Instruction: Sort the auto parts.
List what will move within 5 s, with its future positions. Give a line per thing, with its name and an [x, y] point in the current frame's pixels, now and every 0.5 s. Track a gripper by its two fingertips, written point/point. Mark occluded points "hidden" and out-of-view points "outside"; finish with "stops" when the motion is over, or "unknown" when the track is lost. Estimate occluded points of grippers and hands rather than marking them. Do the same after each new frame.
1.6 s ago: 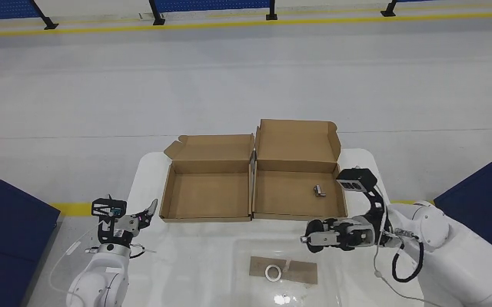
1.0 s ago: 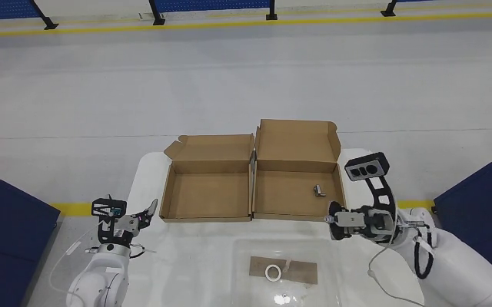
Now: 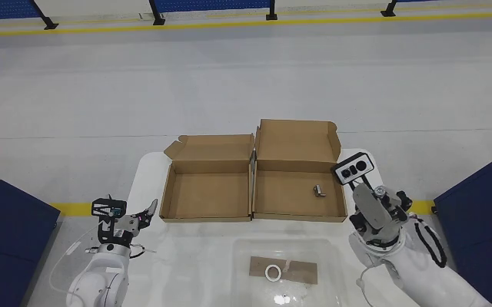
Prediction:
small silver bolt: [380, 192] [367, 196] [358, 198] [369, 189] [380, 181] [389, 176] [390, 186] [392, 195] [404, 204] [402, 201] [357, 209]
right gripper: [377, 196]/[384, 191] [364, 200]/[371, 195] [356, 202]/[363, 197] [366, 193]/[374, 189] [377, 185]/[384, 181] [385, 180]/[393, 176] [387, 189]/[395, 185] [388, 199]/[396, 194] [400, 207]/[407, 202] [398, 204]/[406, 199] [355, 211]/[363, 208]

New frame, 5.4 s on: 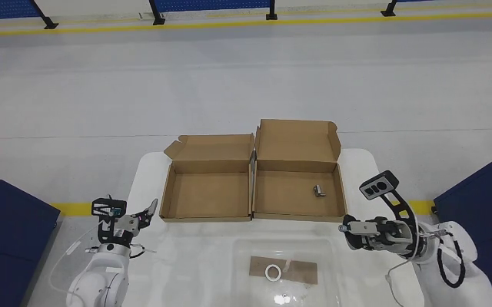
small silver bolt: [344, 229] [344, 229] [344, 229] [334, 215] [318, 199] [314, 197] [316, 188] hidden hidden hidden hidden
right gripper: [346, 229]/[351, 228] [346, 229]/[351, 228] [346, 229]/[351, 228] [335, 216]/[338, 215] [319, 200]/[321, 199] [314, 198]/[315, 197] [316, 189]/[317, 187] [313, 185]/[315, 183] [309, 186]/[312, 184] [304, 185]/[307, 183] [301, 183]/[306, 181]

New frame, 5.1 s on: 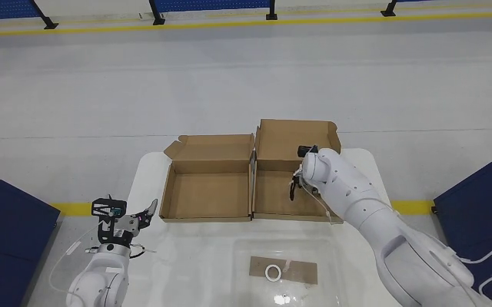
right gripper: [301, 183]/[306, 180] [281, 176]/[320, 177] [279, 177]/[318, 178] [277, 201]/[309, 193] [271, 224]/[298, 211] [273, 259]/[294, 239] [278, 279]/[292, 252] [286, 290]/[294, 262] [291, 302]/[297, 274] [288, 305]/[294, 283] [288, 305]/[293, 290]

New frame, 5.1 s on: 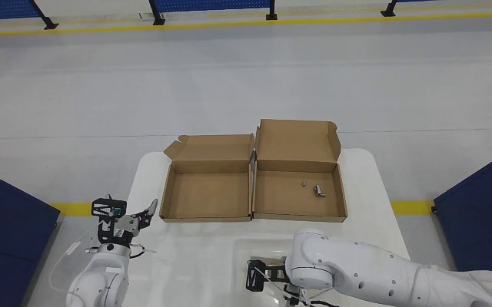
right gripper: [288, 305]/[293, 292] [286, 305]/[291, 293] [287, 305]/[291, 298] [287, 305]/[290, 301] [286, 304]/[289, 300] [286, 301]/[289, 298] [288, 295]/[290, 292] [290, 286]/[292, 282] [294, 273]/[296, 270] [300, 270]/[303, 268] [306, 267]/[308, 265]

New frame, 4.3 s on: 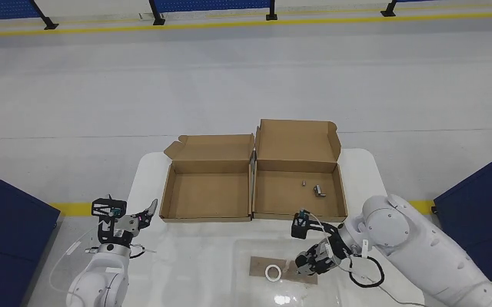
small silver bolt: [298, 272] [303, 269] [308, 265] [341, 257] [381, 248] [375, 239] [363, 216] [356, 189] [368, 188] [375, 187] [375, 183]
right gripper: [298, 272]/[301, 269] [304, 268]/[306, 266] [309, 265]/[312, 262] [341, 256]/[346, 253] [380, 246]/[388, 243] [373, 239]/[382, 234] [362, 217]/[370, 212] [355, 192]/[363, 186] [366, 192]/[373, 185] [372, 190]/[380, 184] [372, 187]/[380, 180]

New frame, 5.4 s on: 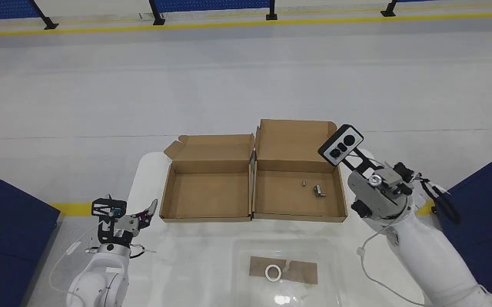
small silver bolt: [375, 180] [365, 186] [364, 192] [381, 200] [384, 203] [358, 209] [335, 203] [325, 187] [328, 184] hidden hidden
right gripper: [372, 184]/[380, 177] [363, 189]/[370, 183] [361, 195]/[369, 189] [377, 203]/[385, 196] [381, 206]/[389, 199] [359, 211]/[364, 206] [338, 204]/[341, 201] [326, 187]/[329, 185] [326, 185]/[329, 182] [321, 183]/[324, 182] [316, 186]/[319, 184]

